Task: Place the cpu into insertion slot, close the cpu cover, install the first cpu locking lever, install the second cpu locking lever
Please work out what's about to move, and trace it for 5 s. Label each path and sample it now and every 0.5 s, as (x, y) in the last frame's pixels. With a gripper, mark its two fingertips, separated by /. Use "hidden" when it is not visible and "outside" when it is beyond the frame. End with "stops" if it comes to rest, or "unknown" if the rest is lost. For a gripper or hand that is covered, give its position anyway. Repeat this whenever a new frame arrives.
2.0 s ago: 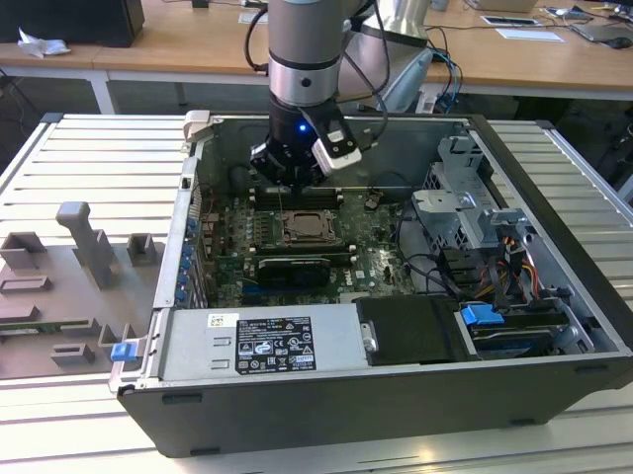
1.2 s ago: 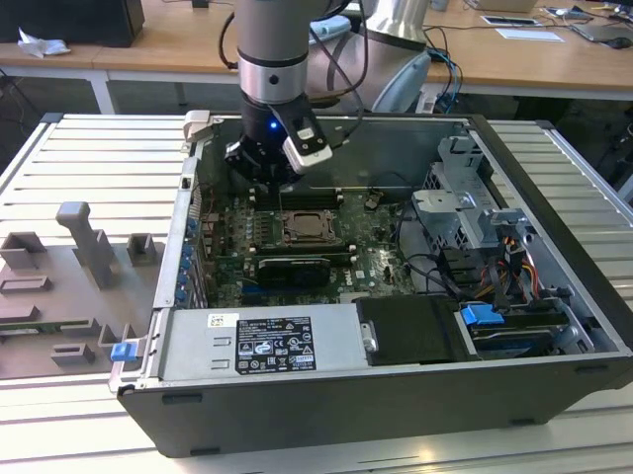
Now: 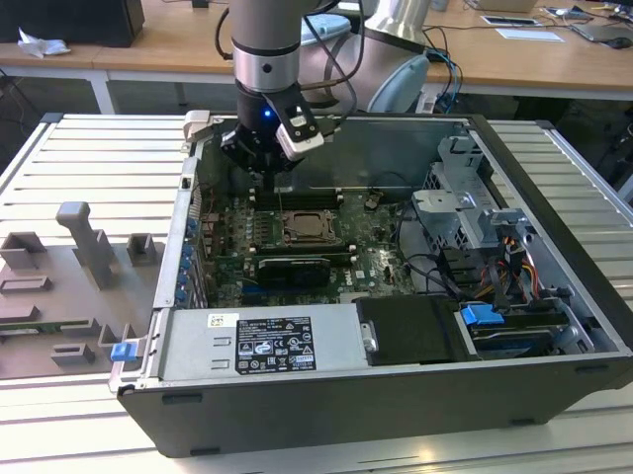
first metal CPU locking lever: (280, 200) (280, 200) (283, 201) (292, 202) (301, 202) (303, 202) (303, 203) stops
gripper: (269, 192)/(268, 192) (271, 191)/(270, 191) (274, 191)/(274, 191) (284, 192)/(283, 192) (296, 195)/(295, 195) (296, 193)/(295, 194) (298, 197)/(297, 197) (304, 199)/(304, 199) (308, 200)/(308, 200) (313, 202)/(312, 202) (314, 203)/(314, 204)

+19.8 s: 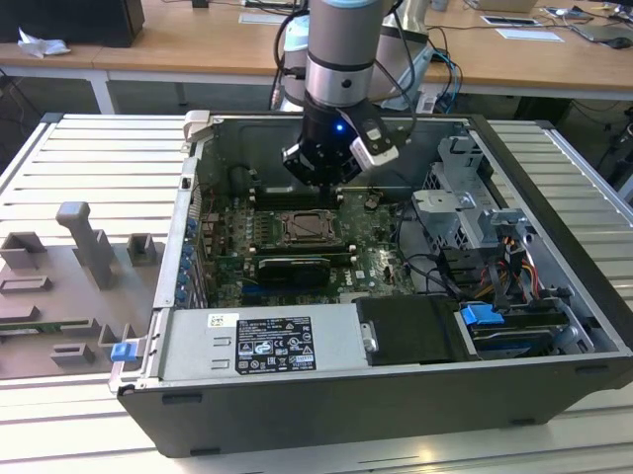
gripper: (323, 205)/(323, 205) (323, 207)/(323, 207) (324, 213)/(324, 213) (324, 218)/(323, 218) (324, 224)/(323, 224) (322, 229)/(321, 229) (318, 232)/(317, 232) (302, 236)/(302, 236) (300, 240)/(300, 240) (295, 241)/(294, 241) (291, 241)/(290, 241)

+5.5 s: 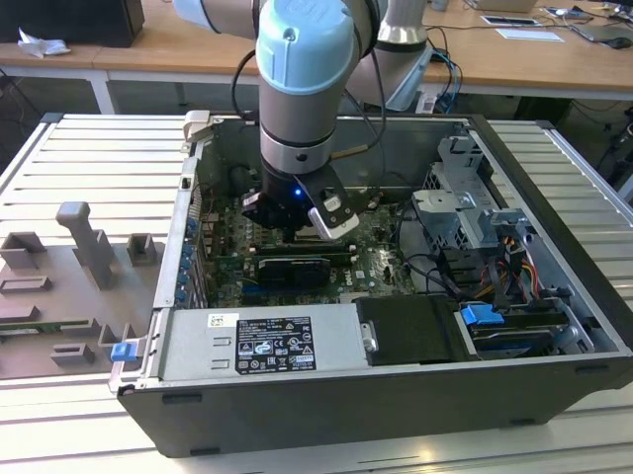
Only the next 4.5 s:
gripper: (290, 243)/(289, 243) (286, 246)/(286, 246) (285, 248)/(285, 248) (285, 247)/(284, 248) (284, 248)/(283, 248) (283, 246)/(282, 246) (281, 246)/(280, 246) (280, 241)/(279, 241) (280, 237)/(279, 237) (280, 234)/(279, 234)

